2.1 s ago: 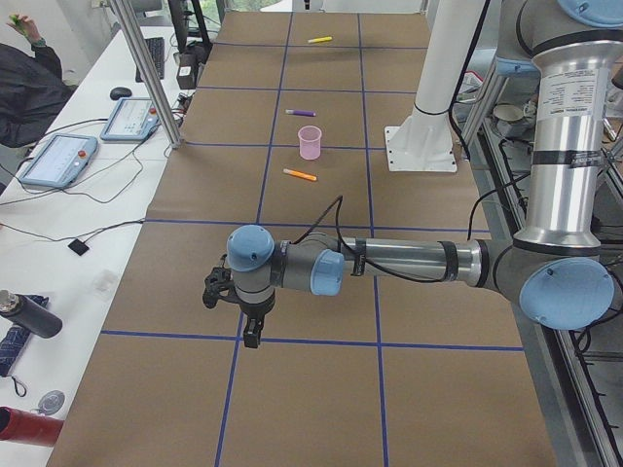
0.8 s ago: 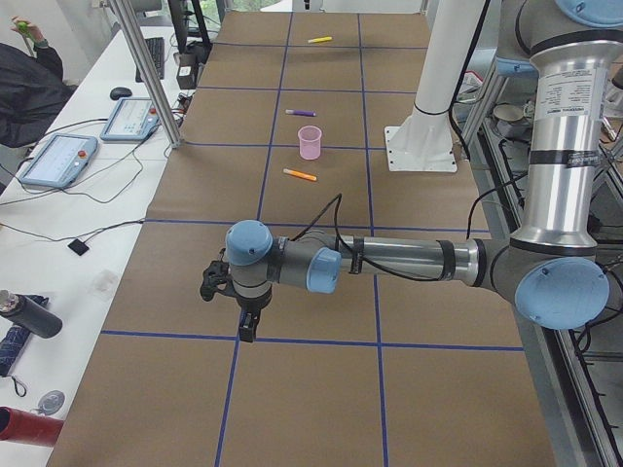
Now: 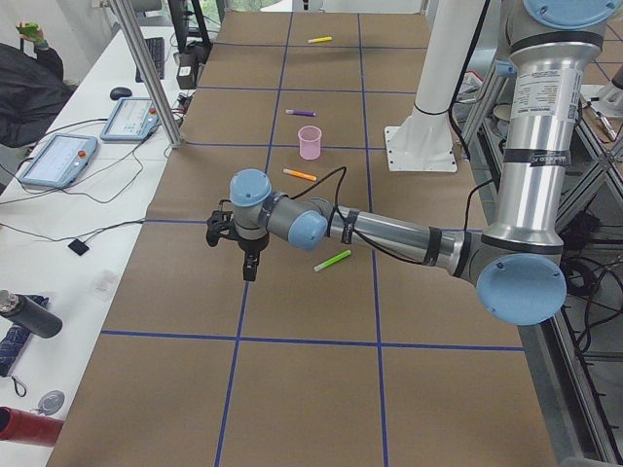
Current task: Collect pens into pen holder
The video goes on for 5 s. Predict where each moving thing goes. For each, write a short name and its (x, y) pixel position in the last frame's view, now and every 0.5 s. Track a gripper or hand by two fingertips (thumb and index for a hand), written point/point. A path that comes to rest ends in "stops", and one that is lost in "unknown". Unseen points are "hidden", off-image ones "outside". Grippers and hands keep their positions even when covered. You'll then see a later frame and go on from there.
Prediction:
green pen: (333, 260) (333, 260) (333, 260) (333, 260) (333, 260) (333, 260) (333, 260) (333, 260) (333, 260) (333, 260) (327, 246)
human hand on the left: (29, 29)/(20, 28) (30, 30)/(20, 29) (30, 32)/(20, 29) (30, 32)/(19, 29) (30, 31)/(19, 28) (29, 30)/(19, 27) (28, 29)/(19, 26) (31, 33)/(22, 30) (36, 38)/(26, 36) (41, 43)/(30, 42) (40, 41)/(29, 40)
robot's left gripper: (253, 278)/(258, 249) (287, 268)/(283, 242) (317, 262)/(308, 240) (325, 264)/(316, 243) (327, 271)/(318, 250) (325, 273)/(318, 254) (325, 272)/(320, 259) (325, 271)/(321, 260) (325, 272)/(321, 262) (325, 271)/(322, 263) (324, 267)/(322, 263)

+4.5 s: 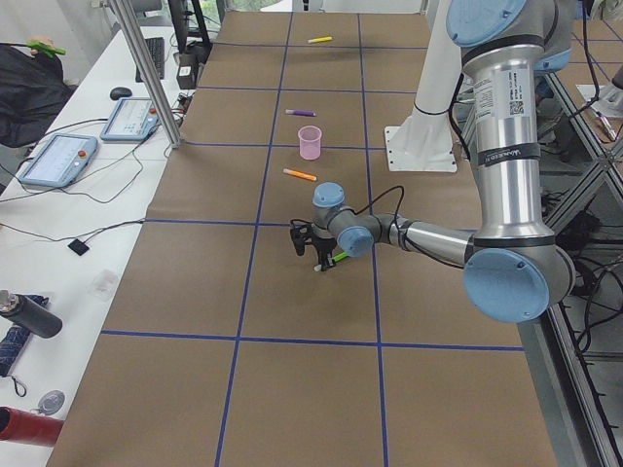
green pen: (333, 260) (327, 246) (320, 231) (305, 205) (281, 169) (271, 148) (268, 135) stops
human hand on the left: (41, 43)/(30, 42) (40, 41)/(29, 40) (39, 40)/(29, 39) (37, 38)/(27, 37) (34, 35)/(24, 35) (31, 33)/(22, 35) (28, 32)/(20, 36) (26, 31)/(18, 36) (25, 32)/(16, 36) stops
robot's left gripper: (325, 271)/(322, 263) (324, 266)/(322, 262) (316, 241)/(314, 237) (276, 191)/(276, 187) (258, 152)/(258, 147) (257, 136)/(257, 131) stops
robot's right gripper: (307, 15)/(308, 8) (307, 14)/(307, 8) (308, 15)/(308, 8) (307, 17)/(307, 11) (308, 23)/(308, 16) (310, 37)/(307, 30) (312, 42)/(309, 34) (314, 43)/(311, 36) (316, 45)/(313, 39) stops

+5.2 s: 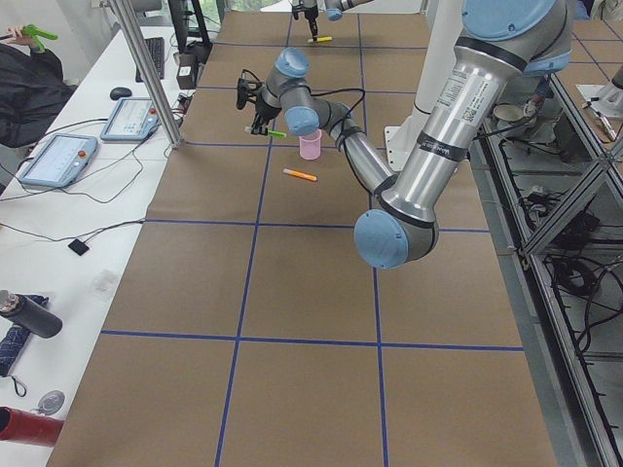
green pen: (266, 131) (266, 131) (266, 129) (269, 125) (278, 123) (286, 121) (293, 121) (296, 126) (301, 131) (307, 137) (309, 138)
yellow pen: (319, 40) (319, 40) (317, 39) (315, 36) (315, 35) (315, 33) (314, 31) (314, 31) (314, 29) (313, 27) (307, 21)
human hand on the left: (21, 32)/(12, 36) (20, 29)/(11, 35) (19, 28)/(9, 34) (17, 28)/(8, 33) (17, 27)/(8, 33) (17, 27)/(8, 32) (16, 26)/(7, 32) (13, 26)/(6, 31) (12, 25)/(4, 30) stops
robot's left gripper: (253, 134)/(254, 130) (253, 134)/(254, 130) (253, 134)/(254, 130) (258, 123)/(259, 119) (275, 118)/(276, 114) (285, 115)/(286, 111) (284, 121)/(284, 117) (288, 125)/(289, 121) (293, 128)/(293, 125) (293, 133)/(296, 122) (297, 133)/(301, 115)
robot's right gripper: (317, 45)/(316, 43) (316, 45)/(316, 43) (315, 45)/(314, 43) (312, 41)/(312, 40) (311, 38)/(310, 37) (312, 36)/(311, 35) (312, 36)/(311, 35) (312, 36)/(311, 34) (312, 34)/(311, 33) (309, 31)/(309, 30) (304, 24)/(304, 23)

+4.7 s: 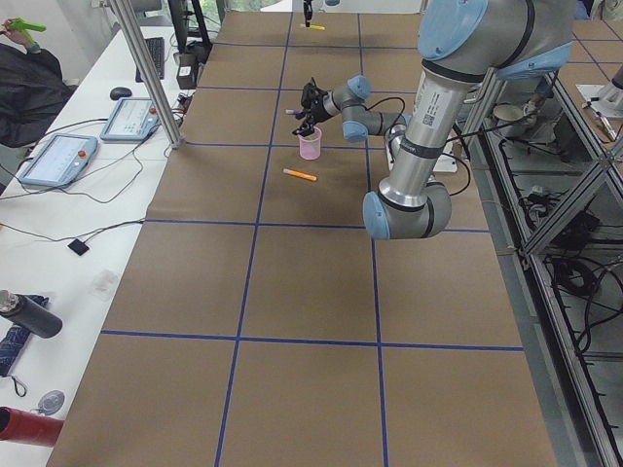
yellow pen: (312, 26) (305, 19) (297, 11) (291, 6) (284, 3) (280, 8) (275, 14) (274, 23) (274, 34) stops
human hand on the left: (10, 24)/(3, 29) (9, 23)/(3, 28) (8, 22)/(2, 28) (8, 22)/(2, 28) (8, 24)/(2, 30) (10, 27)/(5, 32) (12, 30)/(7, 35) (13, 32)/(8, 37) (14, 34)/(10, 39) stops
human hand on the right: outside outside outside outside outside outside (36, 64)/(28, 62) (42, 77)/(35, 76) (52, 95)/(45, 96) outside outside
robot's left gripper: (294, 134)/(297, 120) (297, 133)/(301, 115) (297, 134)/(301, 115) (288, 144)/(294, 127) (283, 157)/(290, 140) (285, 172)/(292, 156) (285, 174)/(292, 159) (289, 176)/(295, 163) (292, 177)/(298, 165) stops
robot's right gripper: (308, 30)/(308, 29) (302, 22)/(301, 21) (292, 12)/(291, 11) (283, 4)/(282, 3) outside outside (270, 8)/(269, 8) (268, 22)/(267, 22) (270, 33)/(269, 33) stops

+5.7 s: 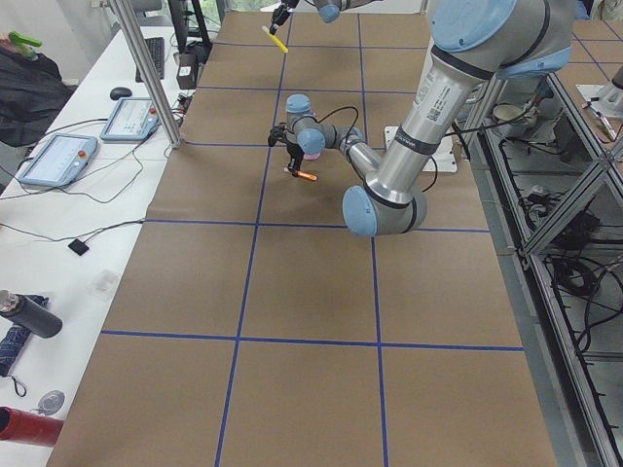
orange pen: (301, 174) (295, 162) (283, 154) (271, 150) (269, 150) (268, 151) (266, 148) (262, 135) (257, 122) (268, 110) (277, 109)
yellow pen: (275, 39) (275, 40) (280, 58) (286, 78) hidden hidden hidden hidden (308, 137) stops
robot's left gripper: (296, 177)/(298, 173) (292, 166)/(293, 163) (274, 153)/(276, 150) (263, 154)/(264, 150) (262, 155)/(263, 151) (262, 155)/(263, 152) (262, 155)/(263, 151) (258, 148)/(259, 144) (251, 127)/(252, 123) (259, 109)/(259, 105) (276, 108)/(277, 104)
robot's right gripper: (272, 38)/(270, 38) (272, 37)/(270, 37) (273, 56)/(272, 56) (288, 85)/(286, 85) (292, 103)/(291, 102) (298, 120)/(296, 119) (305, 128)/(303, 126) (308, 125)/(300, 119) (298, 102)/(293, 93) (292, 83)/(294, 73) (291, 82)/(294, 72)

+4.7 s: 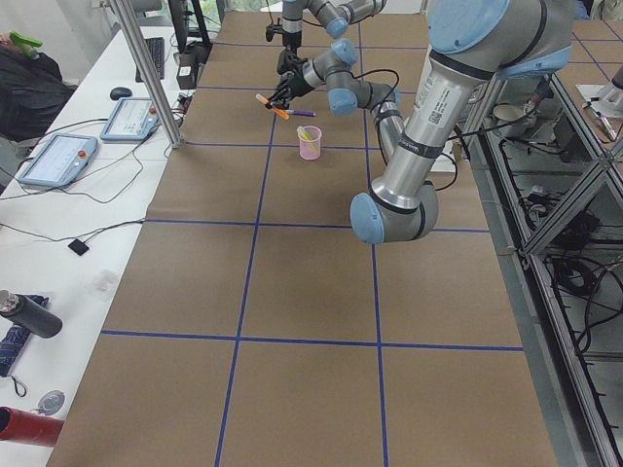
orange pen: (273, 106) (278, 110) (284, 114) (290, 117) (295, 120) (300, 124) (304, 132) (307, 140) (310, 145) stops
human hand on the left: (11, 35)/(7, 41) (9, 34)/(5, 40) (7, 33)/(4, 39) (6, 32)/(3, 38) (5, 31)/(2, 36) (6, 29)/(2, 34) (9, 27)/(3, 30) (12, 24)/(4, 27) stops
robot's left gripper: (266, 108)/(266, 105) (278, 108)/(279, 105) (283, 116)/(284, 113) (283, 118)/(285, 115) (288, 121)/(290, 118) (296, 123)/(298, 120) (297, 127)/(299, 124) (297, 127)/(301, 119) (296, 129)/(307, 112) (288, 145)/(299, 127) (286, 148)/(297, 130)
robot's right gripper: (291, 81)/(294, 72) (291, 82)/(295, 72) (292, 83)/(295, 73) (292, 83)/(295, 73) (292, 85)/(296, 74) (295, 92)/(298, 81) (296, 97)/(299, 86) (295, 101)/(298, 90) (292, 106)/(295, 96) (295, 114)/(297, 103) (295, 117)/(297, 107)

